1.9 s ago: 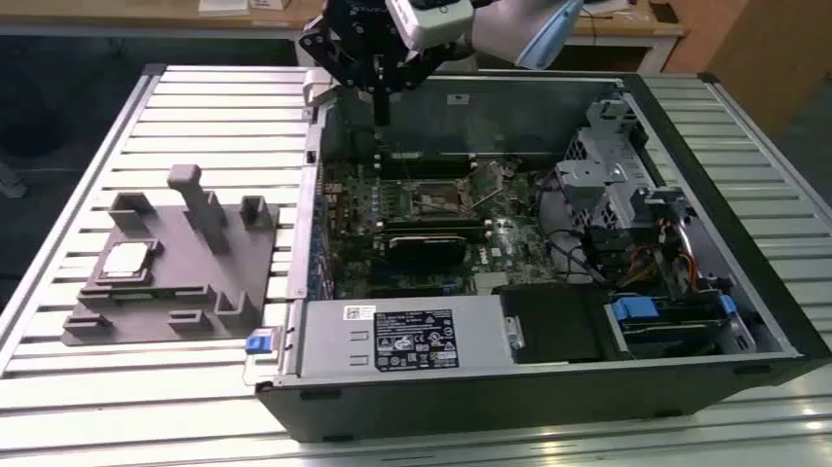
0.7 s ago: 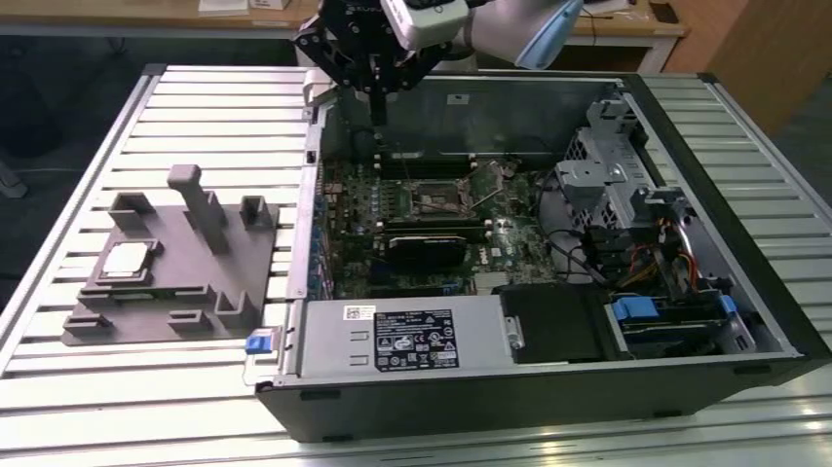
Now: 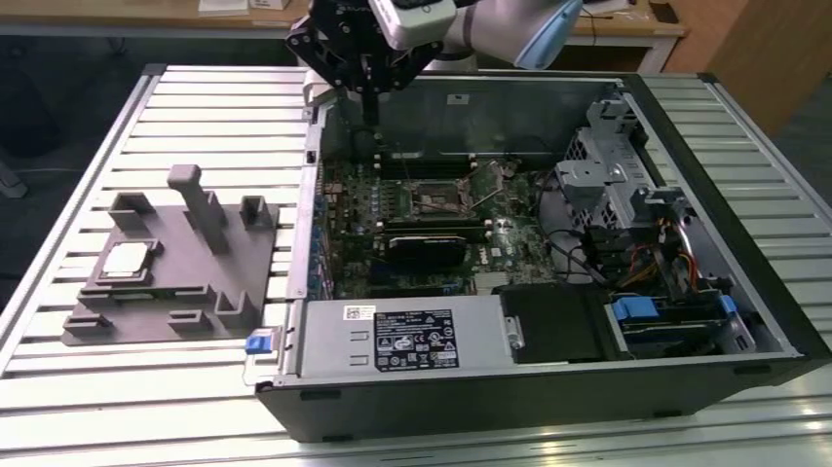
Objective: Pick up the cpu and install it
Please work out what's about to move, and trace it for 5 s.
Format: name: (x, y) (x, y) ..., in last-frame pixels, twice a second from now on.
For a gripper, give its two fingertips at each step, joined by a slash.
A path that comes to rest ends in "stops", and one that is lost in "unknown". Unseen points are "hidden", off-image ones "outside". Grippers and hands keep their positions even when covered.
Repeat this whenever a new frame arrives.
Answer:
gripper: (374, 131)/(373, 131) (368, 131)/(367, 131) (361, 131)/(361, 131) (354, 131)/(353, 131) (345, 132)/(345, 132) (336, 132)/(336, 132) (327, 132)/(327, 132) (318, 132)/(317, 132) (309, 132)/(308, 132) (302, 132)/(301, 132) (295, 132)/(294, 132)

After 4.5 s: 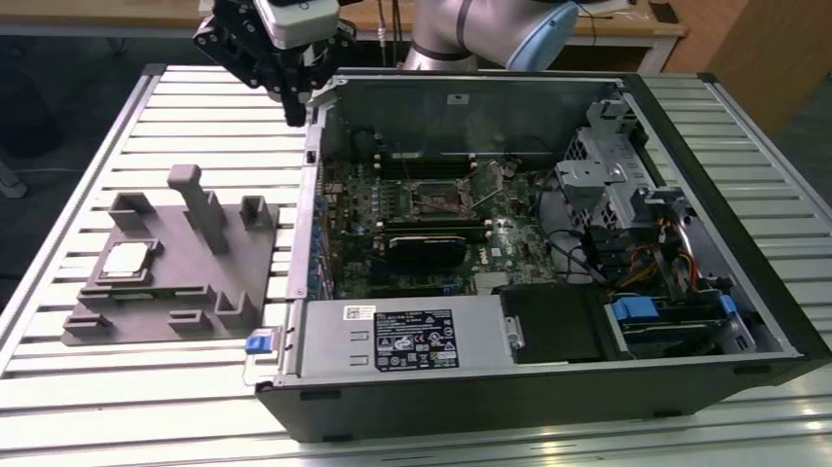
gripper: (302, 132)/(301, 132) (295, 132)/(294, 132) (286, 132)/(286, 132) (278, 133)/(277, 133) (271, 133)/(270, 133) (263, 133)/(263, 133) (256, 133)/(256, 133) (248, 133)/(248, 133) (240, 133)/(239, 133) (231, 133)/(230, 133) (221, 133)/(221, 133)

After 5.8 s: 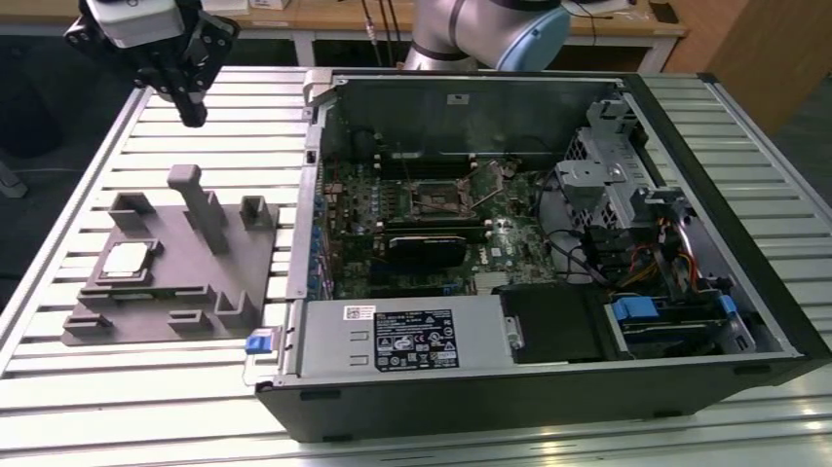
gripper: (203, 134)/(203, 134) (192, 134)/(191, 134) (183, 137)/(182, 137) (177, 141)/(176, 141) (171, 147)/(171, 147) (165, 153)/(165, 153) (157, 158)/(156, 158) (148, 163)/(147, 163) (143, 169)/(142, 169) (138, 176)/(137, 176) (134, 182)/(133, 182)

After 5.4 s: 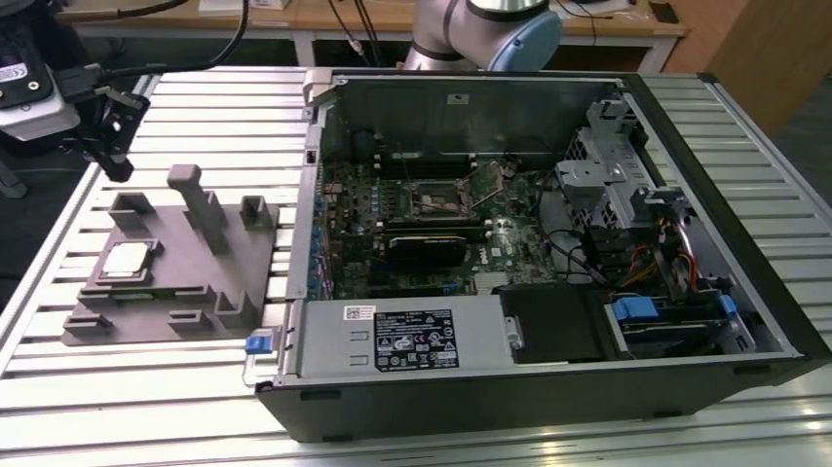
gripper: (131, 187)/(131, 187) (128, 191)/(128, 191) (128, 192)/(127, 192) (127, 192)/(126, 192) (125, 194)/(125, 194) (124, 196)/(124, 196) (123, 198)/(122, 198) (122, 199)/(121, 199) stops

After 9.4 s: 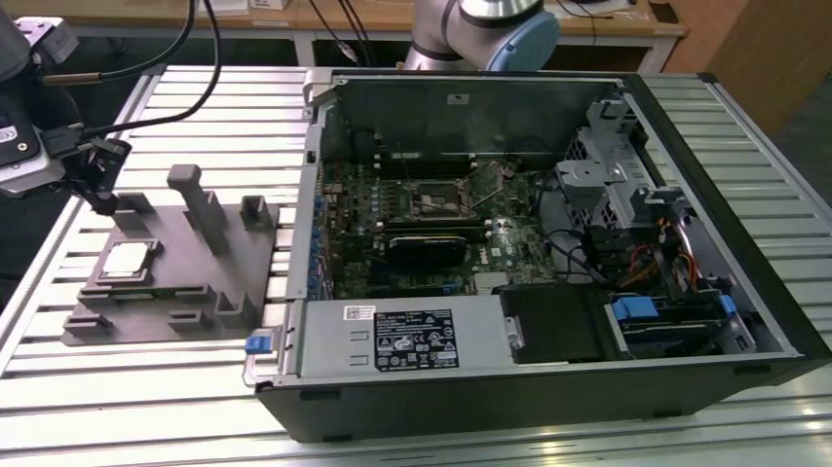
gripper: (117, 218)/(117, 218) (118, 220)/(117, 220) (118, 223)/(118, 223) (119, 225)/(118, 225) (119, 227)/(119, 227) (119, 229)/(119, 229) (120, 231)/(119, 231) (120, 232)/(119, 232) (120, 235)/(120, 235) (121, 238)/(120, 238) (121, 243)/(121, 243)

